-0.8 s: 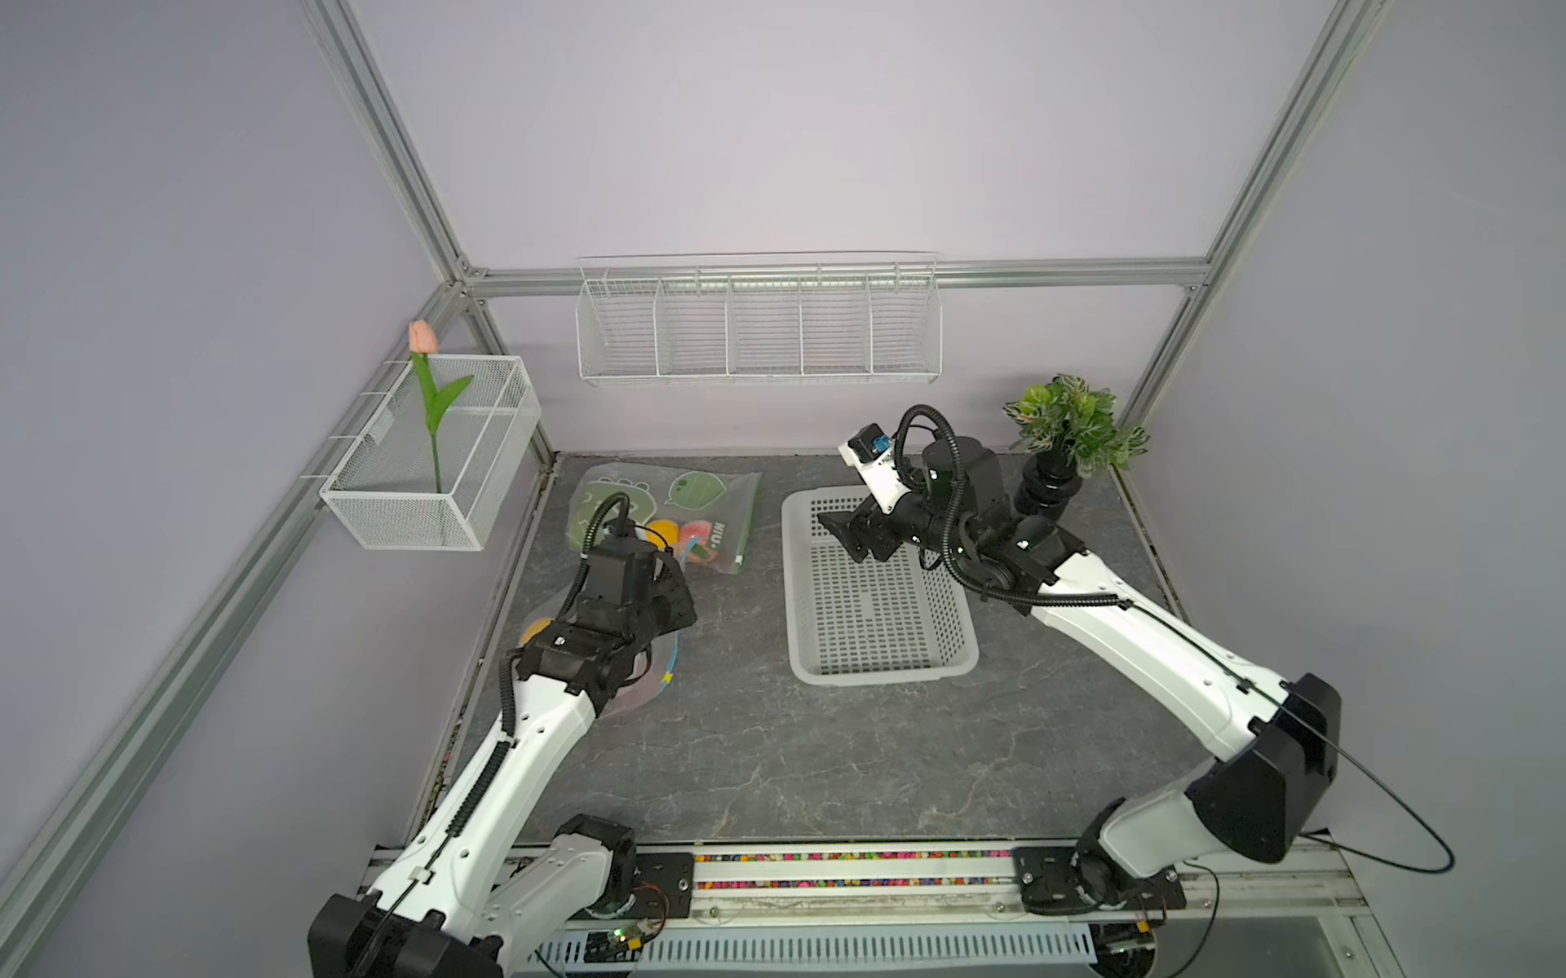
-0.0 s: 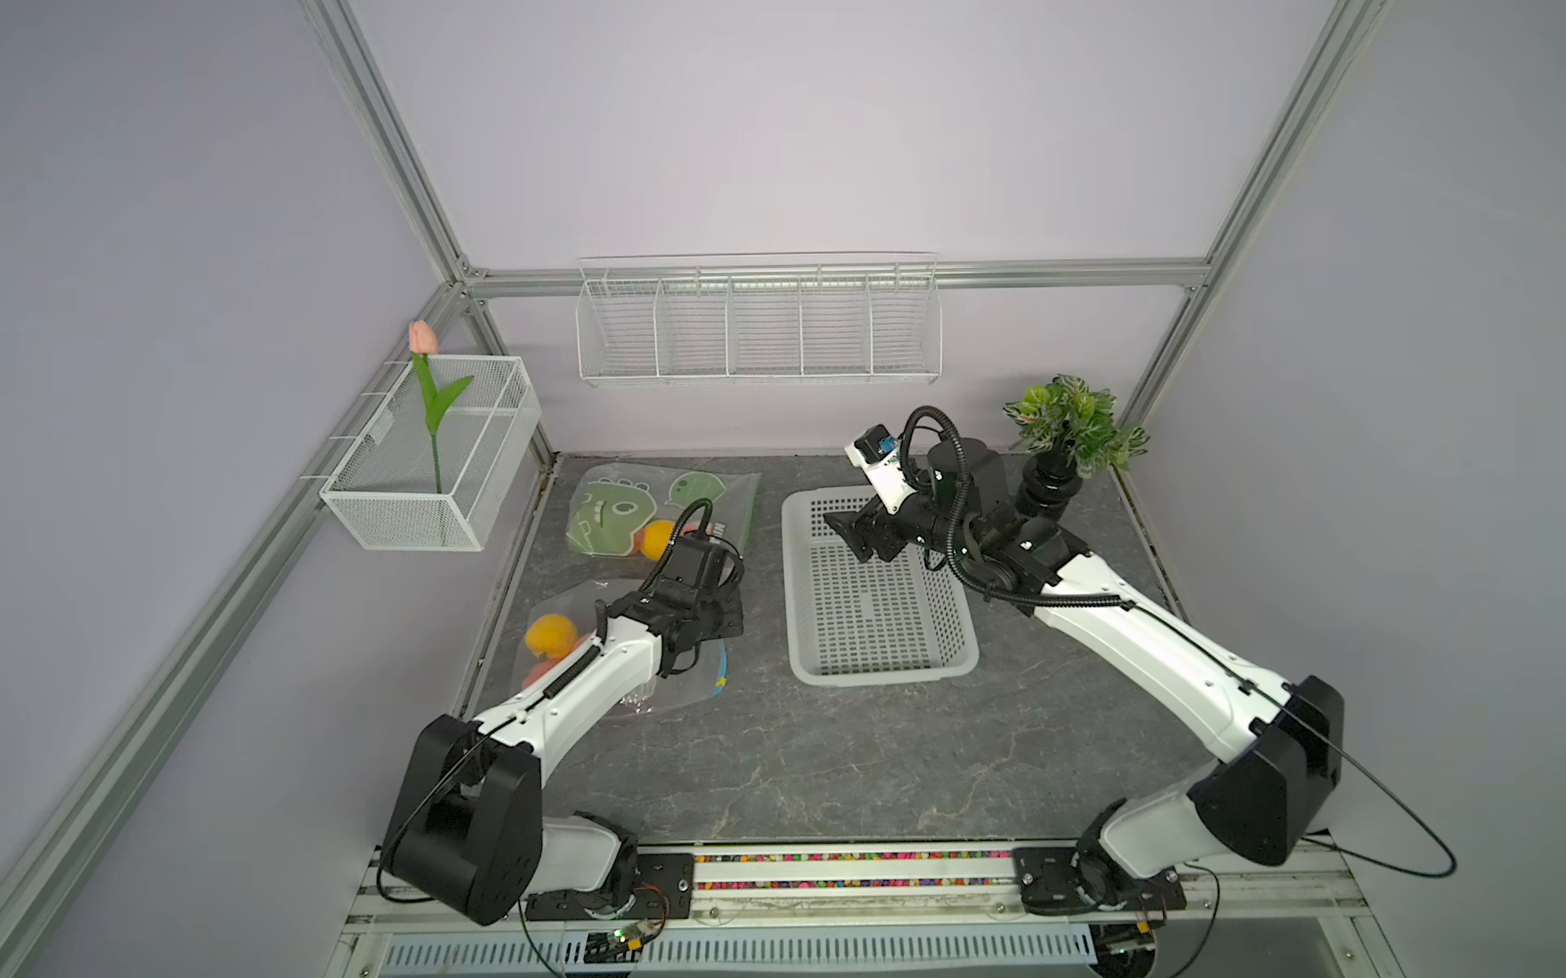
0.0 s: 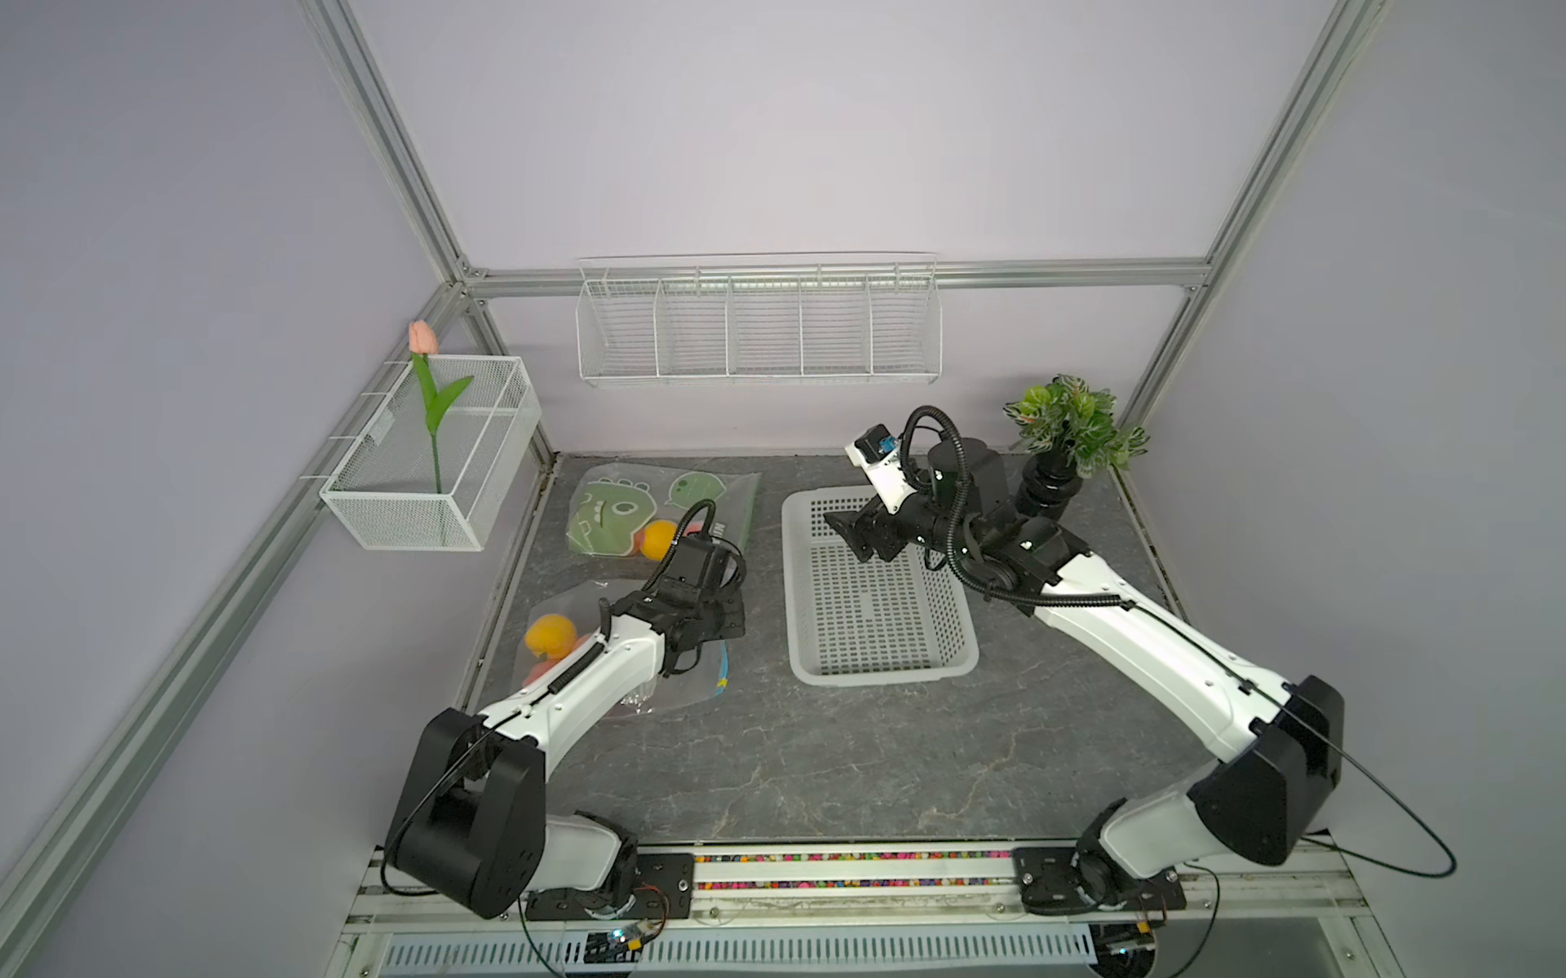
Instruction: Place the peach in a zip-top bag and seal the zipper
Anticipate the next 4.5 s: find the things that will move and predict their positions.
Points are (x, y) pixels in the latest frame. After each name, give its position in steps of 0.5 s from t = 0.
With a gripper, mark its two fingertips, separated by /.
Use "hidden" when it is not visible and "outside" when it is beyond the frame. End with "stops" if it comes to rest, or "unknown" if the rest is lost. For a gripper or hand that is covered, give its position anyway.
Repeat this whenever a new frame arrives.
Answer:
robot's left gripper: (724, 612)/(726, 612) (732, 610)/(739, 610) (696, 580)/(744, 580) (627, 563)/(679, 554) (569, 591)/(622, 575) (560, 606)/(624, 584) (592, 588)/(655, 577) (600, 591)/(661, 582) (587, 579)/(648, 567) (588, 582)/(649, 570)
robot's right gripper: (826, 516)/(867, 478) (828, 518)/(869, 481) (854, 525)/(899, 492) (957, 538)/(1018, 523) (1037, 567)/(1105, 569) (1038, 593)/(1102, 598) (1029, 583)/(1087, 586) (1021, 594)/(1076, 596) (1023, 582)/(1077, 584) (1023, 582)/(1077, 584)

